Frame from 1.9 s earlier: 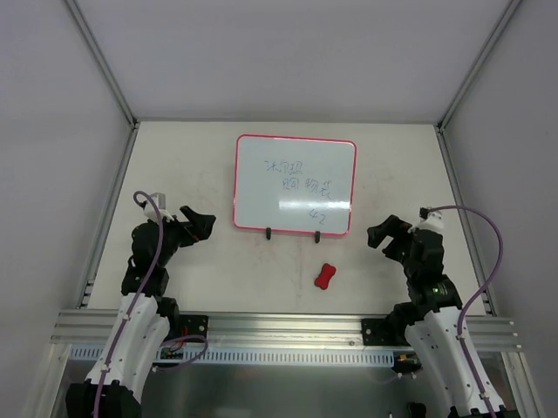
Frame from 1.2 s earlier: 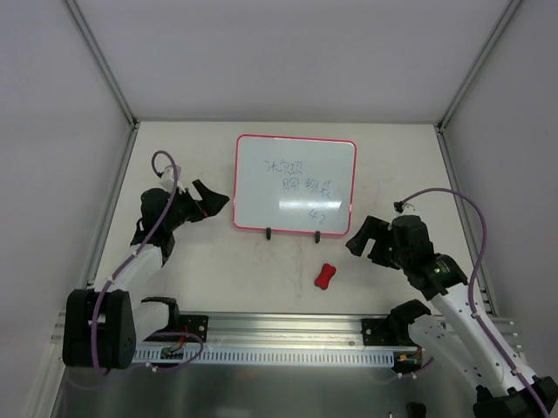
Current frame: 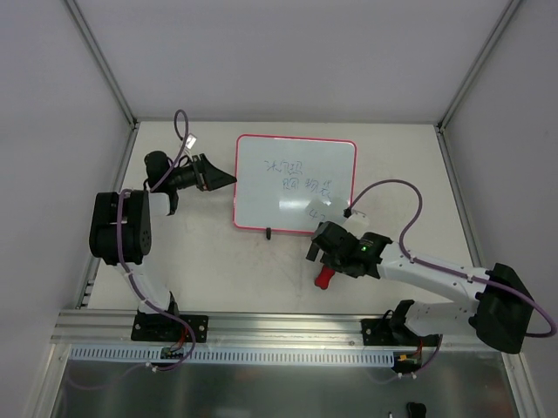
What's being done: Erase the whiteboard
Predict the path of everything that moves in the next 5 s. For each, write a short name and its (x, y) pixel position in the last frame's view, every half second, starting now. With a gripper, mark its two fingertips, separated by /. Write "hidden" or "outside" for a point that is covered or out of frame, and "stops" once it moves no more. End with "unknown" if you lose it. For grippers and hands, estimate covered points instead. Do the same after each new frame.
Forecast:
red and black bone-shaped eraser: (325, 276) (325, 276) (325, 280) (325, 280) (326, 281) (326, 281) (326, 281) (322, 266) (317, 226) (307, 194) (297, 179)
robot's left gripper: (230, 177)/(236, 178) (233, 180)/(238, 180) (237, 179)/(241, 180) (237, 180)/(242, 180) (238, 182)/(243, 182) (239, 183)/(244, 184) (239, 184)/(244, 185) (239, 184)/(244, 185) (249, 189)/(250, 191) stops
robot's right gripper: (312, 254)/(340, 265) (311, 255)/(337, 265) (309, 266)/(334, 276) (311, 272)/(335, 280) (319, 275)/(340, 277) (316, 279)/(336, 278) (320, 281)/(329, 280) (318, 271)/(326, 270) (313, 220)/(321, 219) (300, 189)/(308, 188) (293, 176)/(301, 174)

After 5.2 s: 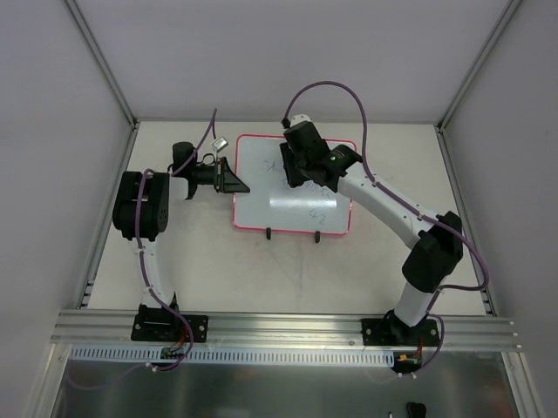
red and black bone-shaped eraser: (295, 176) (289, 172) (278, 169) hidden hidden hidden hidden hidden hidden hidden hidden
robot's right gripper: (288, 173)/(297, 171) (283, 169)/(291, 167) (276, 168)/(283, 164) (266, 165)/(273, 161) (267, 163)/(274, 159) (268, 162)/(276, 159) (265, 165)/(272, 162) (263, 171)/(270, 168) (283, 169)/(290, 167) (315, 162)/(323, 162) (285, 162)/(293, 161)

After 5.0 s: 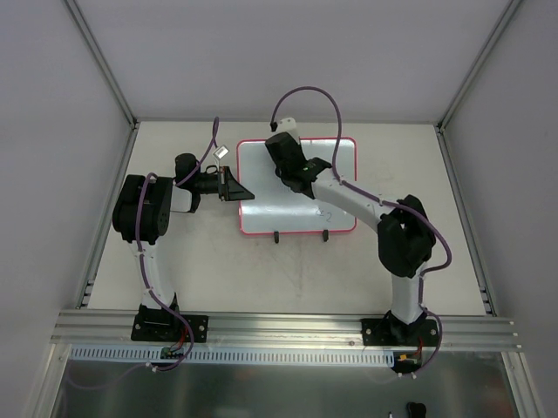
robot's right gripper: (285, 162)/(293, 161) (257, 172)/(264, 169) (256, 173)/(264, 171) (312, 172)/(319, 172) (311, 176)/(319, 175) (276, 191)/(283, 189) (281, 186)/(288, 185) (330, 180)/(337, 180) (339, 182)/(347, 183) (315, 185)/(323, 185) (314, 185)/(322, 186)

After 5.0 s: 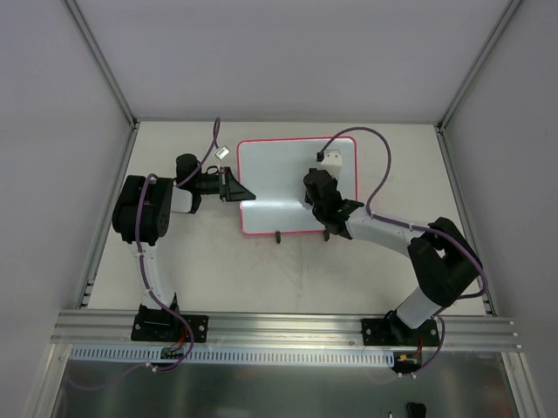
red and black bone-shaped eraser: hidden hidden hidden hidden hidden (339, 171) (351, 183) (344, 199) (327, 204) (316, 201) (331, 202)
robot's right gripper: (313, 185)/(320, 186) (340, 191)/(347, 194) (341, 186)/(348, 189) (326, 171)/(333, 173) (307, 169)/(314, 170) (338, 170)/(345, 172) (347, 183)/(354, 185) (344, 195)/(350, 198) (320, 201)/(327, 202) (310, 198)/(317, 199) (330, 202)/(337, 204)

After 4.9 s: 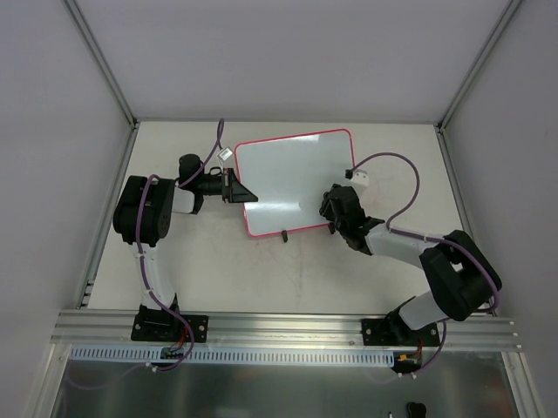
red and black bone-shaped eraser: (329, 202) (341, 204) (334, 203) (327, 202) (337, 203) (341, 204) (310, 197) (269, 184) (272, 185) (311, 185) (334, 184)
robot's right gripper: (326, 202)/(332, 204) (338, 203)/(345, 206) (334, 203)/(340, 206) (320, 201)/(326, 203) (337, 202)/(343, 205) (343, 203)/(349, 206) (303, 195)/(309, 196) (262, 185)/(269, 184) (267, 194)/(275, 192) (311, 183)/(318, 183) (330, 183)/(338, 184)

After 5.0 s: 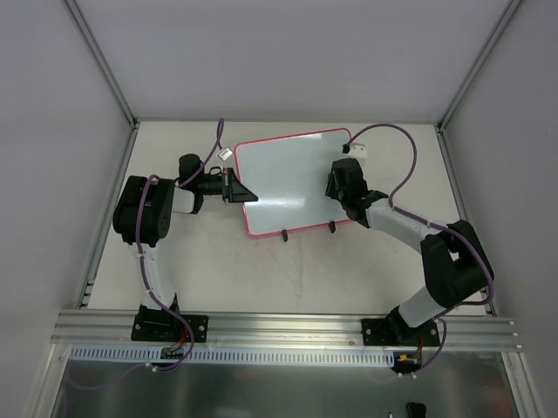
red and black bone-shaped eraser: (334, 184) hidden hidden (310, 268) stops
robot's left gripper: (258, 199)/(258, 199) (258, 199)/(258, 199) (258, 197)/(259, 198) (257, 198)/(259, 199) (254, 197)/(255, 199) (248, 205)/(248, 202) (236, 210)/(237, 206) (221, 209)/(231, 210) (196, 211)/(216, 211) (169, 203)/(193, 200) (171, 209)/(194, 203)
robot's right gripper: (331, 183)/(338, 184) (328, 203)/(336, 204) (317, 240)/(325, 239) (305, 267)/(330, 259) (304, 268)/(331, 260) (302, 263)/(331, 255) (304, 250)/(333, 242) (323, 241)/(353, 235) (324, 238)/(354, 232) (329, 237)/(358, 232) (331, 237)/(361, 231)

